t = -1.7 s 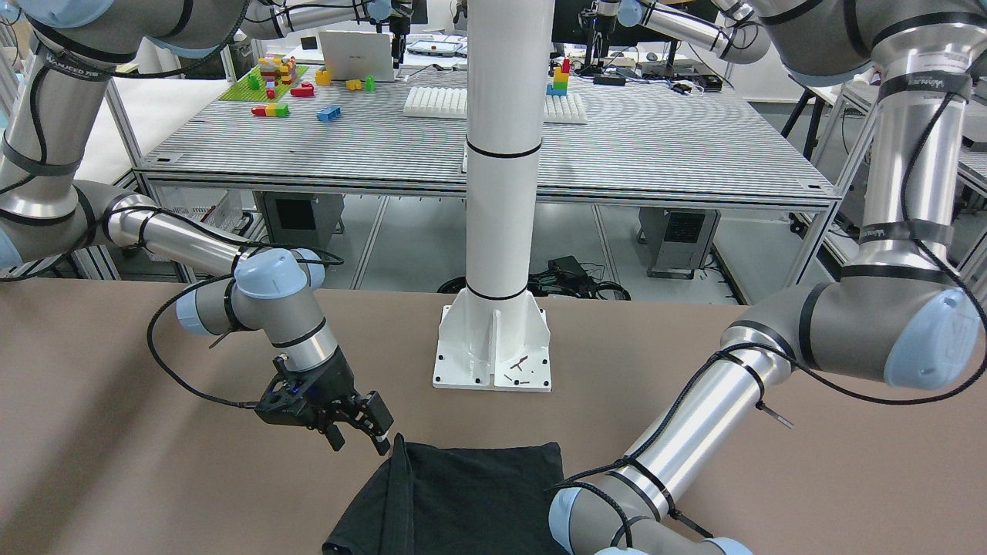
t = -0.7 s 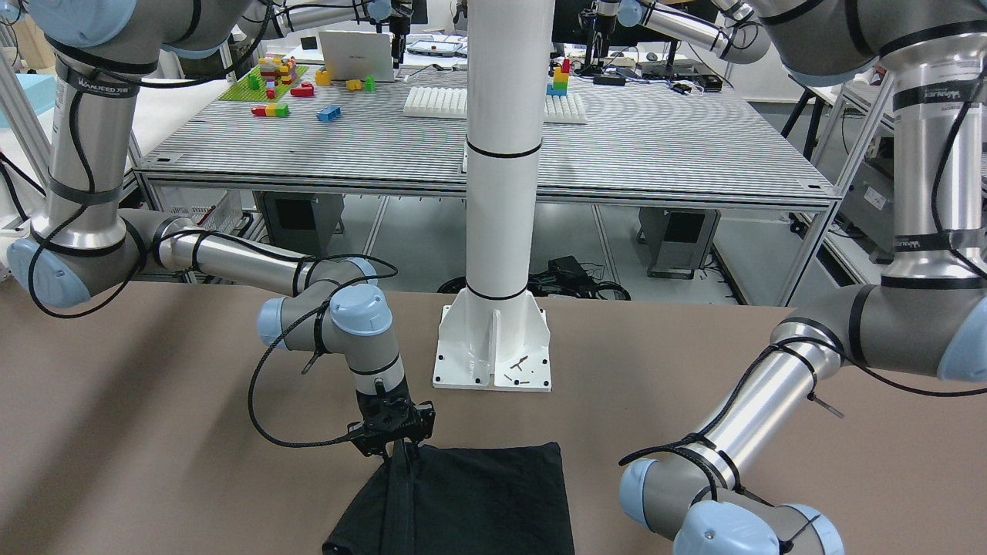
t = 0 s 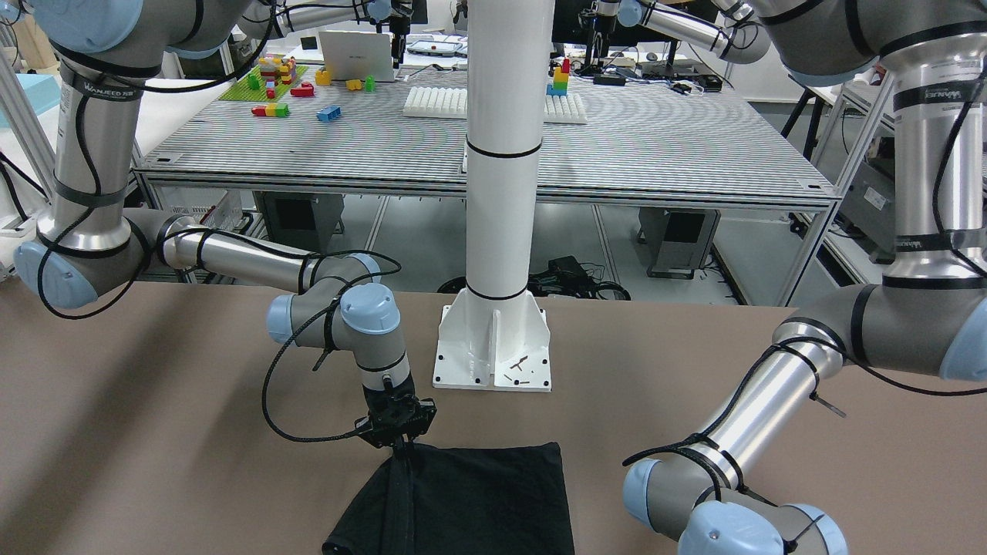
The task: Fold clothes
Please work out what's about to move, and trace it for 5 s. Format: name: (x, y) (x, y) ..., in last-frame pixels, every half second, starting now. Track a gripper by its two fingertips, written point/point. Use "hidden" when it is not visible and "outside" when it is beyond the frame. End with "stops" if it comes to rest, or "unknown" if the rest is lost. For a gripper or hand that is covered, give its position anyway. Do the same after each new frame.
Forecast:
left gripper: (398, 450)/(406, 449) (395, 451)/(403, 449) (392, 452)/(400, 450) (380, 442)/(391, 438) (367, 430)/(381, 425) (359, 441)/(379, 436) (355, 475)/(384, 471) (355, 500)/(389, 496) (349, 514)/(385, 509) (329, 524)/(366, 518) (309, 533)/(346, 527)

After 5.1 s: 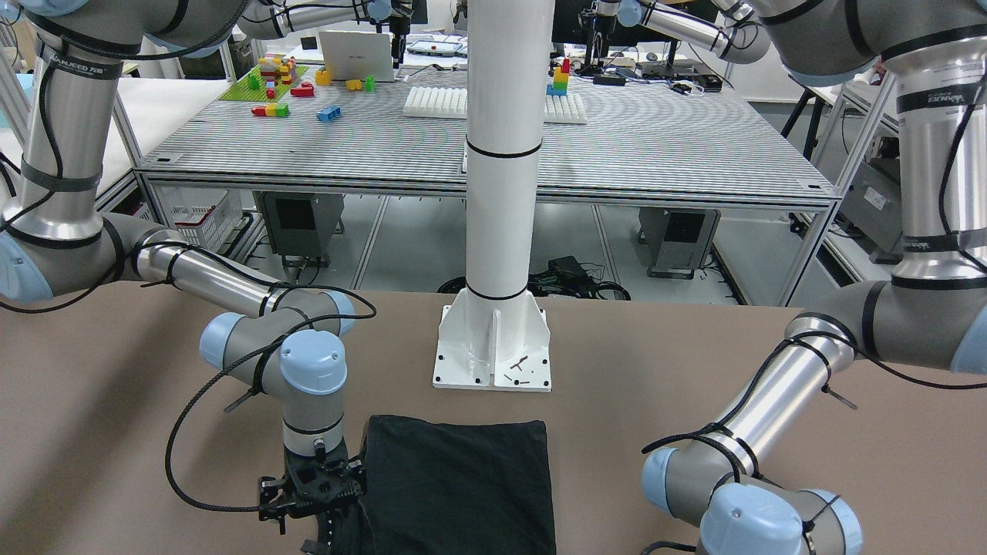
left gripper: (305, 535)/(342, 529) outside outside outside outside outside outside outside outside (338, 538)/(382, 533) (349, 503)/(389, 502)

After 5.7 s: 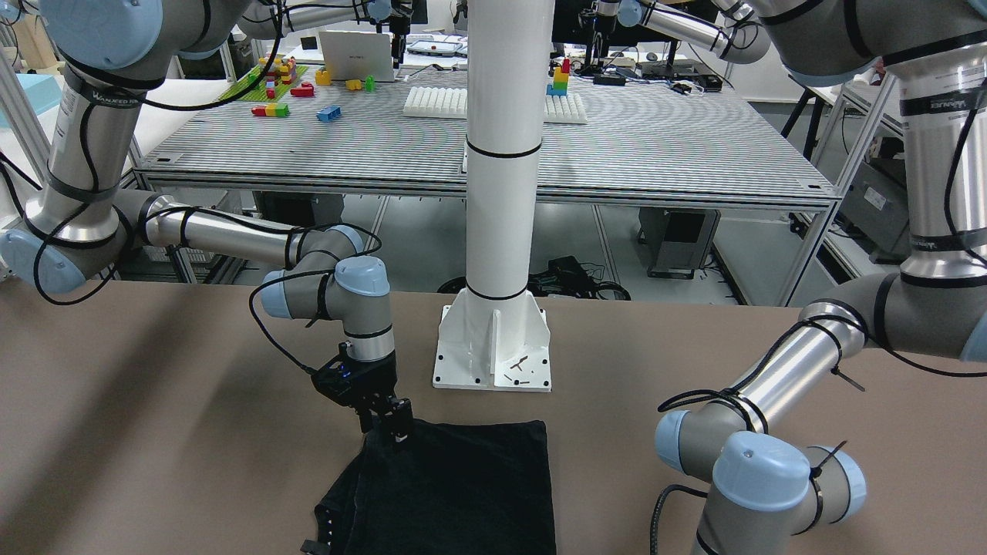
left gripper: (370, 438)/(401, 446) (374, 433)/(402, 440) (378, 429)/(404, 434) (384, 430)/(401, 433) (391, 432)/(398, 433) (393, 425)/(400, 425) (395, 418)/(403, 417) stops
right gripper: outside outside outside outside outside outside outside outside (543, 438)/(572, 439) (539, 429)/(563, 432) (537, 421)/(554, 424)

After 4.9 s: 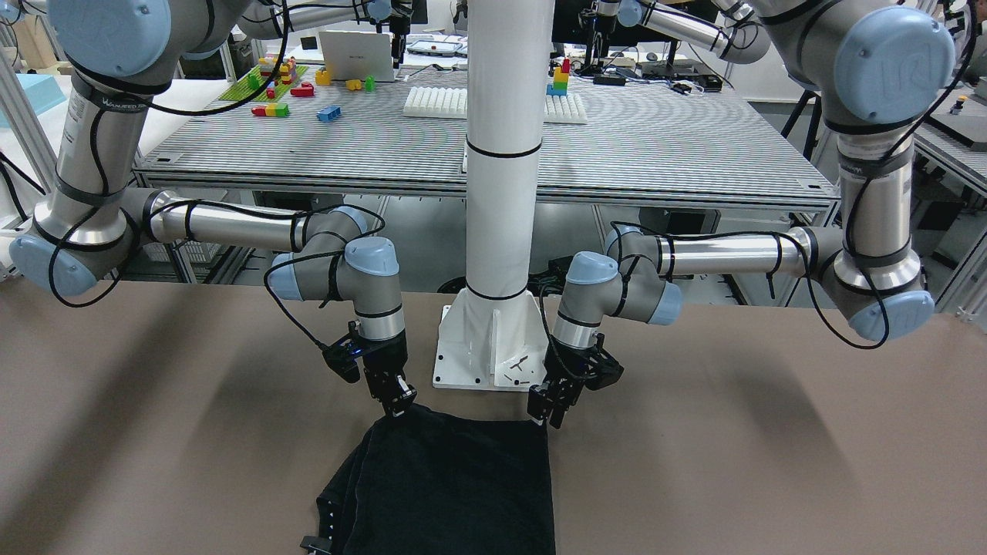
black garment: (447, 487) (447, 487) (447, 486) (447, 485) (447, 481) (447, 510) (447, 541) hidden hidden hidden hidden
left gripper: (396, 413)/(404, 412) (396, 413)/(404, 412) (396, 413)/(404, 412) (396, 412)/(404, 411) (395, 406)/(404, 404) (377, 473)/(387, 472) (358, 542)/(370, 542) outside outside outside outside
right gripper: (537, 422)/(555, 426) (538, 418)/(552, 420) (539, 413)/(549, 415) (539, 405)/(545, 407) (534, 386)/(540, 388) (544, 462)/(553, 463) (555, 541)/(567, 541) outside outside outside outside

